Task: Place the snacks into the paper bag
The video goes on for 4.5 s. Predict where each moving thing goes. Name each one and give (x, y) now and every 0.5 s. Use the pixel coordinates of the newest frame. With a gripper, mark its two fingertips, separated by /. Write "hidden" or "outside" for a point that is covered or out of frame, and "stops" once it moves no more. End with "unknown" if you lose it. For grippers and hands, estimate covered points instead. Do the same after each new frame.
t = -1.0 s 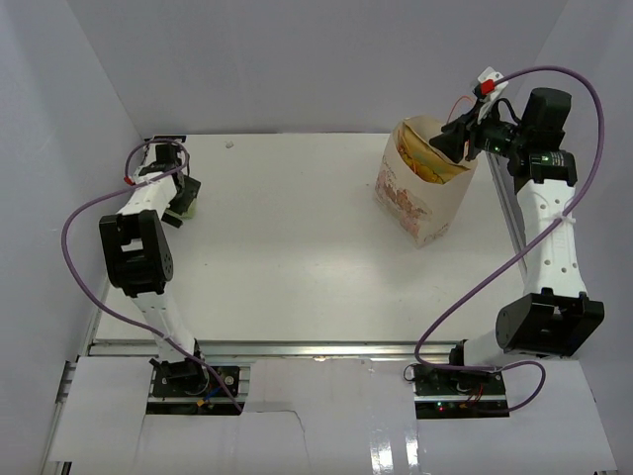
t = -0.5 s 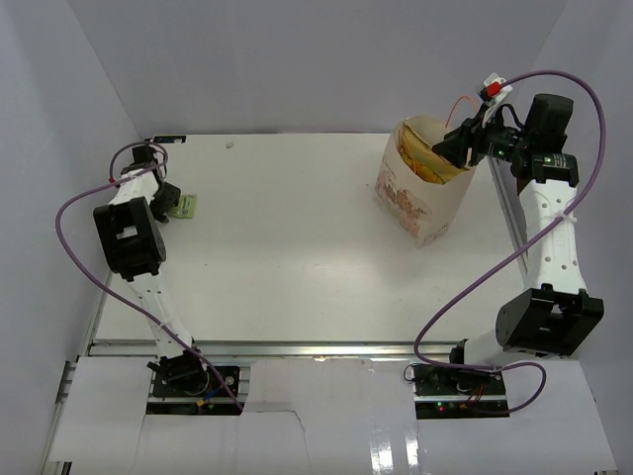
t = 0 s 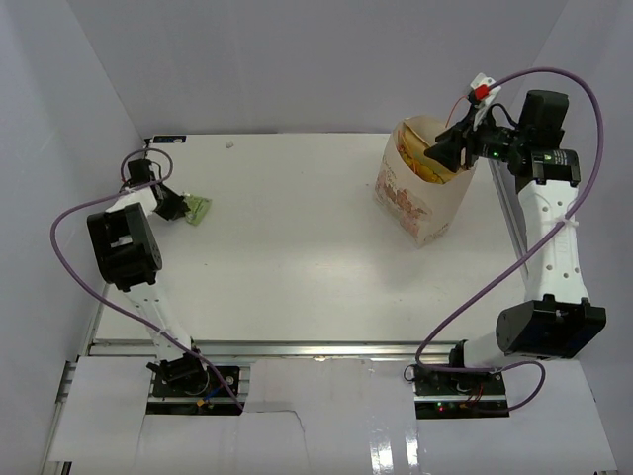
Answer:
green snack packet: (197, 209) (271, 226) (328, 254) (331, 254) (331, 253) (348, 221) (385, 169) (423, 132) (413, 146) (409, 149)
robot's left gripper: (186, 211)/(188, 209) (290, 223)/(292, 222) (321, 248)/(323, 248) (325, 247)/(327, 247) (325, 246)/(327, 245) (318, 239)/(331, 238) (295, 235)/(313, 240) (292, 242)/(312, 246) (282, 244)/(306, 245) (264, 229)/(292, 229)
robot's right gripper: (423, 152)/(434, 139) (337, 208)/(343, 192) (324, 238)/(337, 231) (331, 235)/(342, 230) (333, 237)/(341, 232) (336, 229)/(337, 228) (436, 87)/(438, 86) (437, 110)/(438, 109) (410, 140)/(436, 121) (445, 163)/(482, 147)

